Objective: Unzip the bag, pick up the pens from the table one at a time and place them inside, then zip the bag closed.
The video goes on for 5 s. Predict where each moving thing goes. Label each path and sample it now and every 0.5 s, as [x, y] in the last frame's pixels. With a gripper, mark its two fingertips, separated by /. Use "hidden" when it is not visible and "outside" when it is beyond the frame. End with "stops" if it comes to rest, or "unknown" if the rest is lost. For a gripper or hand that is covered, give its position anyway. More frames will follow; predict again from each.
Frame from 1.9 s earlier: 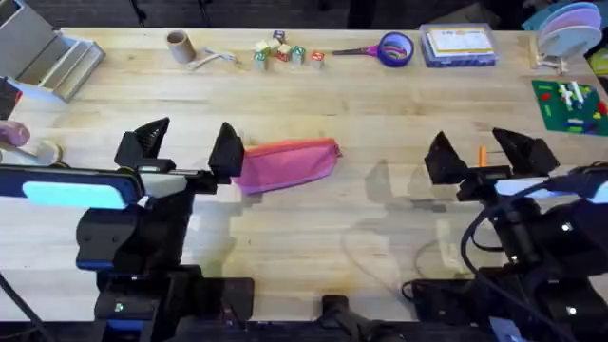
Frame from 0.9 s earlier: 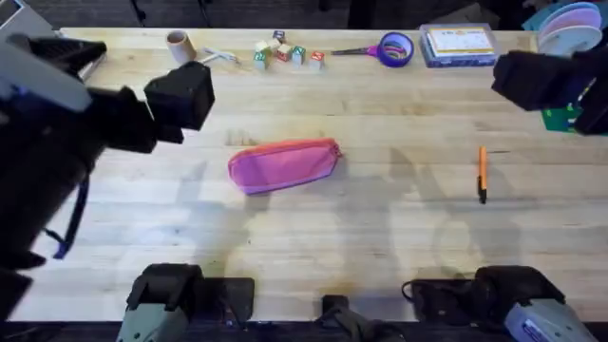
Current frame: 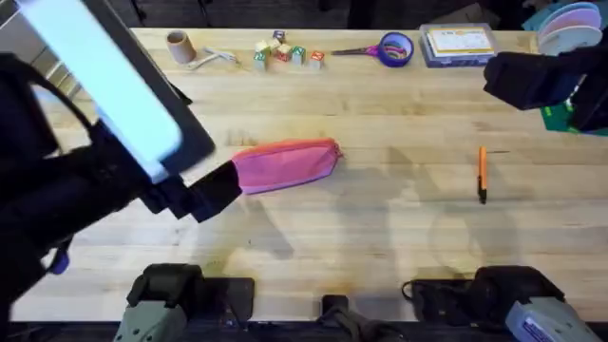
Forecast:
robot's left gripper: [194, 103]/[234, 158] [211, 119]/[242, 167] [229, 139]/[254, 184] [231, 146]/[238, 190] [237, 143]/[241, 187] [235, 128]/[241, 173] [245, 134]/[250, 172] [247, 154]/[247, 154] stops
robot's right gripper: [494, 57]/[563, 50] [491, 64]/[559, 56] [489, 70]/[558, 60] [489, 70]/[559, 60] [488, 73]/[557, 63] [485, 81]/[553, 71] [485, 81]/[553, 71] [484, 82]/[552, 72] [444, 90]/[492, 80] [398, 105]/[427, 100] [402, 124]/[429, 87]

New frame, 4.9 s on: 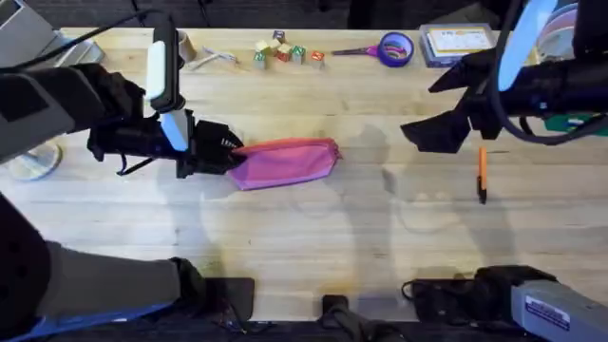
robot's right gripper: [401, 123]/[428, 88] [398, 144]/[414, 99] [394, 152]/[400, 102] [377, 158]/[378, 114] [342, 169]/[337, 130] [333, 159]/[330, 136] [334, 150]/[333, 143] [334, 145]/[334, 145] [337, 132]/[337, 132] [308, 138]/[308, 138] [275, 145]/[275, 145]

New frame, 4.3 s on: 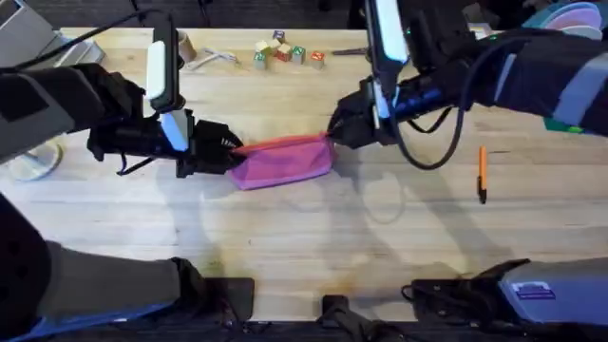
robot's right gripper: [325, 134]/[325, 134] [282, 147]/[282, 147] [277, 153]/[273, 137] [300, 159]/[293, 98] [307, 161]/[316, 104] [314, 116]/[357, 106] [315, 110]/[360, 110] [304, 120]/[349, 121] [286, 140]/[330, 139] [278, 143]/[326, 147] [273, 147]/[318, 151]

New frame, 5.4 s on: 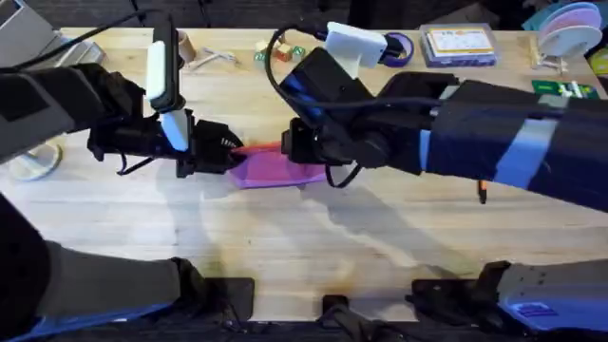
robot's left gripper: [247, 152]/[247, 153] [247, 153]/[247, 153] [246, 152]/[246, 153] [245, 152]/[245, 153] [245, 153]/[245, 153] [245, 153]/[245, 153] [244, 154]/[244, 154] [245, 153]/[245, 154] [245, 153]/[245, 154] [243, 135]/[248, 175] [232, 132]/[241, 177]
robot's right gripper: [297, 147]/[303, 147] [298, 146]/[299, 146] [281, 143]/[281, 143] [267, 138]/[268, 138] [258, 140]/[258, 140] [232, 147]/[232, 147] [228, 150]/[229, 149] [208, 164]/[255, 145] [238, 155]/[282, 132] [271, 131]/[312, 105] [289, 131]/[306, 74]

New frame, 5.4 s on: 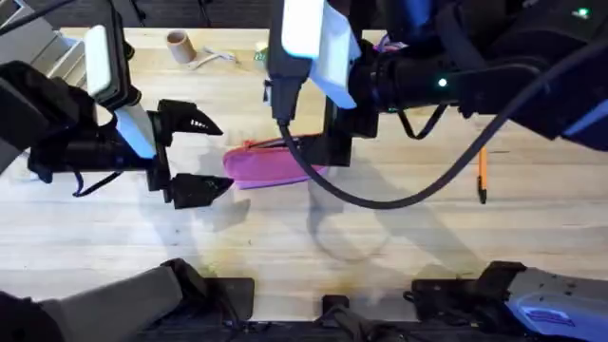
robot's right gripper: [297, 137]/[304, 77] [295, 129]/[295, 129] [291, 143]/[291, 143] [282, 144]/[282, 144] [283, 155]/[283, 155] [283, 176]/[283, 134] [283, 176]/[283, 133] [277, 156]/[285, 108] [330, 106]/[363, 76] [416, 90]/[466, 74] [530, 91]/outside

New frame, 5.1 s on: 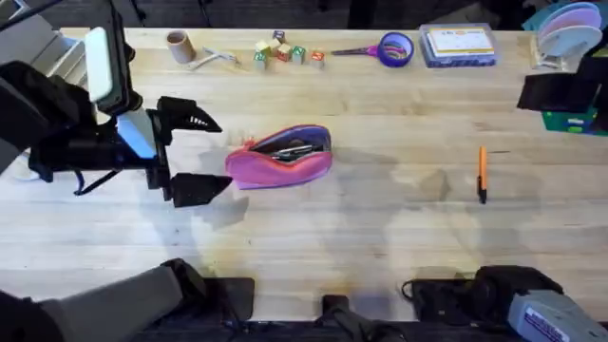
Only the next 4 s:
robot's right gripper: [540, 93]/outside [558, 101]/outside [558, 111]/outside [545, 108]/outside [525, 132]/[579, 155] [514, 132]/[564, 155] [481, 146]/[523, 167] [464, 151]/[503, 168] [460, 158]/[501, 170]

